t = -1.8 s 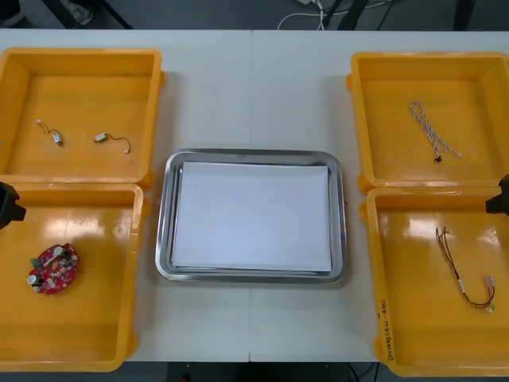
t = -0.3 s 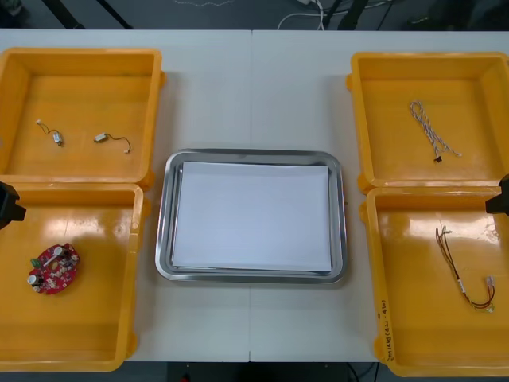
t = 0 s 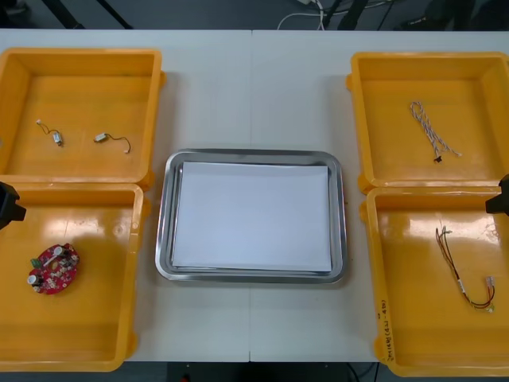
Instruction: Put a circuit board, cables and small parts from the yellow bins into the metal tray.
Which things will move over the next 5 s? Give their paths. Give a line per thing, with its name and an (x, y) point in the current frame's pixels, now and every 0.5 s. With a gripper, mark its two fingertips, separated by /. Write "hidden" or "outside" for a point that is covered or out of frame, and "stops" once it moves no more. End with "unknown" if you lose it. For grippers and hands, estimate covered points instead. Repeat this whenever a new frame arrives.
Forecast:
robot's left gripper: (24, 215)/outside (24, 215)/outside (24, 215)/outside (24, 215)/outside (24, 215)/outside (24, 215)/outside (24, 215)/outside (24, 218)/outside (22, 225)/outside (19, 220)/outside (22, 243)/outside
robot's right gripper: (486, 209)/outside (486, 209)/outside (486, 209)/outside (486, 209)/outside (486, 209)/outside (486, 209)/outside (486, 209)/outside (490, 204)/outside (505, 188)/outside (491, 202)/outside (485, 215)/outside

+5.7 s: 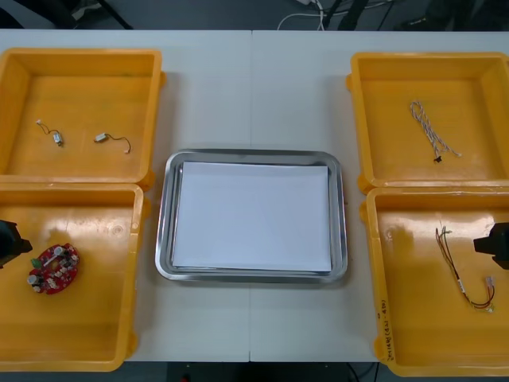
red round circuit board: (54, 269) (54, 269) (53, 269) (50, 273) (47, 281) (31, 278) (34, 255) (56, 222) (88, 201) (126, 206) (162, 224)
red, black and yellow wire harness: (464, 276) (464, 276) (464, 276) (464, 276) (464, 276) (463, 276) (463, 275) (463, 274) (464, 273) (471, 270) (493, 256)
robot's left gripper: (31, 247)/(5, 263) (45, 251)/(21, 266) (48, 261)/(24, 275) (37, 266)/(34, 268) (41, 265)/(38, 267) (17, 271)/(13, 273) outside (30, 203)/(26, 204) (85, 180)/(82, 180) (126, 183)/(122, 183) (160, 199)/(156, 198)
robot's right gripper: (474, 244)/(501, 243) (468, 262)/(494, 258) (456, 271)/(480, 266) (452, 275)/(476, 270) (448, 284)/(472, 279) (446, 287)/(469, 282) (444, 289)/(467, 283) (457, 284)/(458, 284) (457, 283)/(457, 282) (468, 284)/(468, 284) (493, 274)/(494, 274)

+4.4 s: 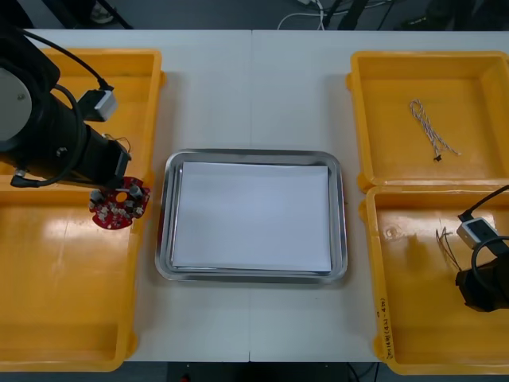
red round circuit board: (119, 203) (155, 220) (176, 234) (193, 247) (200, 247) stops
red, black and yellow wire harness: (466, 272) (489, 259) (499, 217) (500, 171) (494, 167) (464, 176) (437, 181) (416, 183) (392, 188) (356, 199) (319, 211)
robot's left gripper: (117, 180)/(113, 179) (156, 197)/(153, 196) (173, 209)/(169, 208) (191, 225)/(188, 224) (199, 223)/(196, 222) (196, 223)/(192, 222) (208, 224)/(184, 218) (209, 225)/(186, 220) (175, 205)/(149, 202) (159, 178)/(131, 176) (114, 152)/(87, 156)
robot's right gripper: (464, 285)/(464, 285) (486, 278)/(487, 278) outside outside outside (478, 193)/(479, 193) (436, 190)/(437, 189) (420, 193)/(420, 192) (393, 195)/(393, 195) (335, 211)/(336, 211) (311, 223)/(311, 222)

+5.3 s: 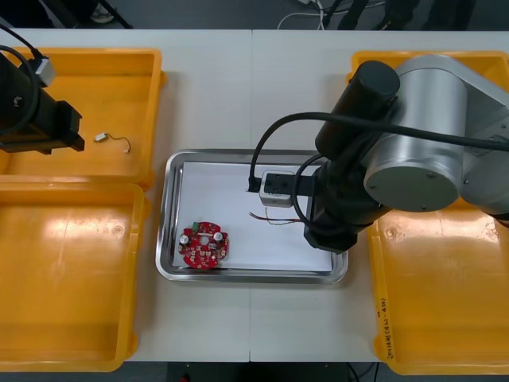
red, black and yellow wire harness: (297, 218) (294, 231) (289, 239) (284, 247) stops
robot's left gripper: (83, 148)/(54, 151) (58, 139)/(29, 143) (58, 128)/(30, 133) (56, 125)/(30, 132) (56, 128)/(31, 134) (60, 129)/(36, 136) (63, 133)/(40, 140) (68, 140)/(46, 146) (63, 141)/(53, 144) (61, 142)/(57, 143) (45, 142)/(40, 142)
robot's right gripper: (312, 224)/(312, 224) (307, 238)/(307, 238) (298, 247)/(298, 246) (296, 258)/(296, 257) (291, 256)/(292, 238) (290, 258)/(291, 233) (301, 241)/(306, 216) (320, 205)/(330, 180) (342, 153)/(357, 132) (382, 126)/(407, 114) (423, 112)/(451, 108)

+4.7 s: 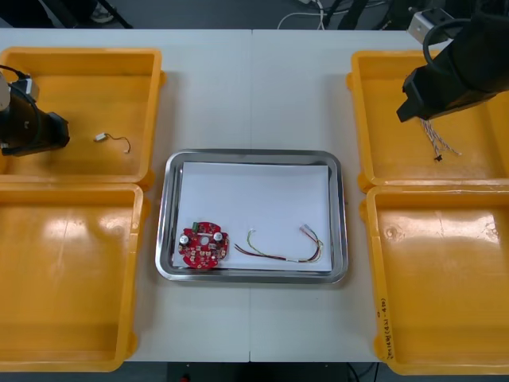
robot's left gripper: (60, 146)/(56, 147) (42, 140)/(36, 141) (36, 125)/(30, 125) (74, 114)/(68, 113) (135, 126)/(129, 124) (171, 156)/(166, 154) (193, 166)/(188, 164) (206, 178)/(202, 176) (204, 181)/(200, 180) (202, 185)/(197, 183) (203, 188)/(195, 185)
robot's right gripper: (401, 117)/(428, 110) (435, 109)/(464, 106) (451, 112)/(480, 112) (448, 98)/(475, 96) (453, 98)/(478, 95) (447, 113)/(470, 110) (438, 114)/(460, 110) (434, 111)/(456, 107) (433, 123)/(454, 120) stops

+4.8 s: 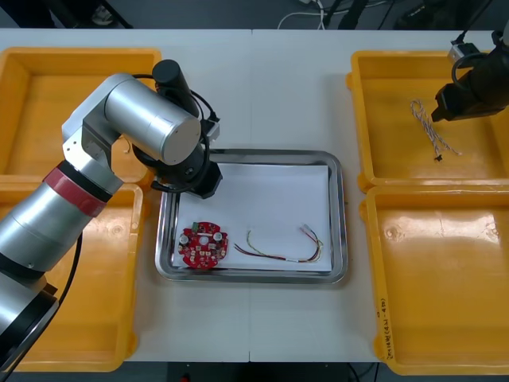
twisted white and purple cable: (431, 131) (431, 131) (431, 131) (431, 130) (430, 130) (429, 129) (446, 129) (462, 129) (451, 104) (426, 88) (375, 132)
robot's left gripper: (201, 186)/(197, 185) (211, 192)/(190, 184) (211, 192)/(190, 184) (204, 177)/(181, 168) (179, 141)/(154, 133) (118, 122)/(91, 122) (89, 120)/(64, 118) (95, 121)/(71, 119) (106, 133)/(83, 131) (112, 138)/(90, 137) (116, 136)/(94, 134)
robot's right gripper: (434, 120)/(456, 117) (429, 127)/(450, 124) (421, 137)/(442, 134) (417, 136)/(438, 133) (416, 138)/(436, 134) (425, 133)/(425, 133) (425, 125)/(425, 125) (456, 124)/(456, 124) (470, 103)/(471, 102) (419, 83)/(419, 83) (357, 128)/(357, 127)

